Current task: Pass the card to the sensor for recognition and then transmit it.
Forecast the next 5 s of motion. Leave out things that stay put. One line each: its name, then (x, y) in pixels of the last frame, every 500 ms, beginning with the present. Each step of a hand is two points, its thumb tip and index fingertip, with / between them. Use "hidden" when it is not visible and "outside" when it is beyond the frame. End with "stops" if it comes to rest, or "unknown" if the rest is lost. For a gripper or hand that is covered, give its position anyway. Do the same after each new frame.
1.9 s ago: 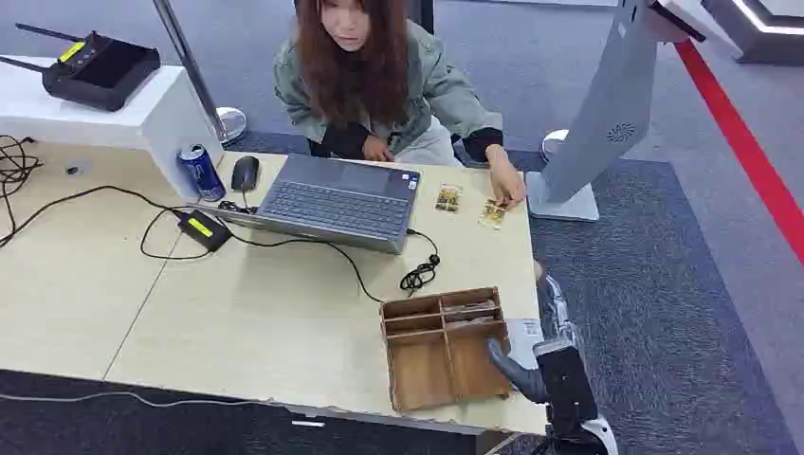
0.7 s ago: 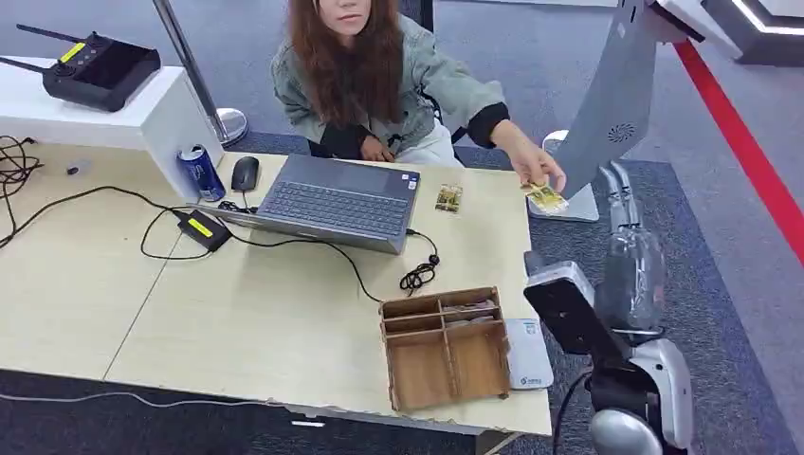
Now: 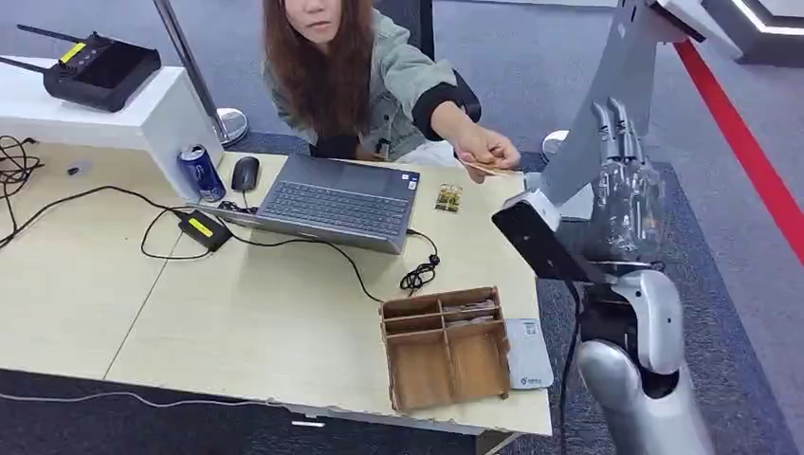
small yellow card: (492, 168) (494, 231) (490, 233) (496, 231) (501, 230) (562, 271) (561, 325) (555, 338) (579, 287) (590, 225) (539, 146)
robot hand: (533, 199)/(595, 104) (490, 239)/(525, 155) (484, 239)/(495, 180) (491, 238)/(493, 200) (497, 238)/(492, 220) (554, 278)/(550, 261) (553, 331)/(549, 315) (545, 341)/(542, 328) (569, 292)/(566, 278) (580, 232)/(575, 216) (533, 154)/(523, 136)
human hand on the right: (490, 161)/(501, 166) (486, 221)/(500, 222) (485, 226)/(498, 226) (429, 135)/(437, 127) (373, 45)/(376, 29) (395, 20)/(388, 9) (396, 48)/(390, 34) (386, 44)/(381, 20) (392, 53)/(386, 34) (413, 78)/(418, 53) (469, 152)/(517, 94)

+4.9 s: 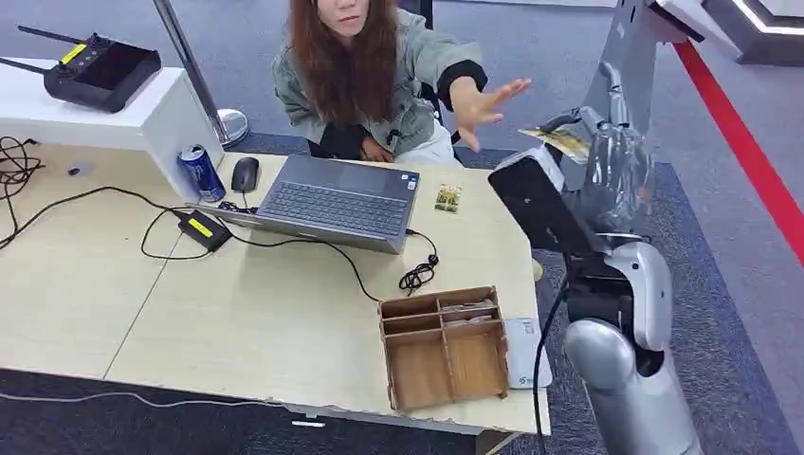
small yellow card: (557, 142) (467, 163) (460, 183) (452, 202) stops
robot hand: (550, 150)/(540, 131) (462, 173)/(455, 156) (445, 209)/(456, 154) (428, 244)/(457, 152) (441, 271)/(461, 174) (451, 289)/(461, 197) (448, 298)/(455, 219) (450, 305)/(454, 239) (448, 310)/(456, 243) (452, 315)/(456, 254) (454, 322)/(457, 261)
human hand on the right: (476, 148)/(529, 82) (438, 165)/(470, 141) (440, 176)/(463, 165) (441, 186)/(456, 190) (432, 173)/(444, 178) (423, 161)/(434, 165) stops

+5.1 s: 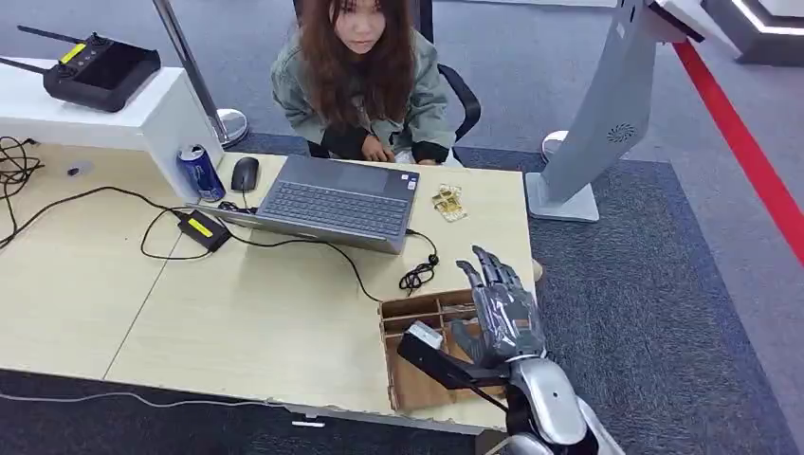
tan card in clear sleeve: (470, 309) (470, 309) (470, 309) (470, 309) (470, 309) (470, 310) (472, 312) (471, 305) (495, 261) (527, 186) (494, 143)
robot hand: (455, 323)/(457, 263) (457, 327)/(464, 270) (461, 334)/(465, 274) (463, 330)/(465, 281) (464, 325)/(465, 291) (467, 322)/(467, 302) (470, 321)/(465, 307) (474, 311)/(465, 298) (510, 266)/(499, 252) (552, 193)/(539, 176) (511, 146)/(512, 123)
human hand on the right: (420, 162)/(431, 165) (420, 162)/(431, 165) (420, 162)/(431, 165) (420, 162)/(431, 165) (420, 162)/(431, 165) (420, 162)/(431, 165) (437, 157)/(447, 159) (461, 144)/(476, 146) (471, 147)/(507, 130) (485, 155)/(534, 102) (465, 156)/(501, 114)

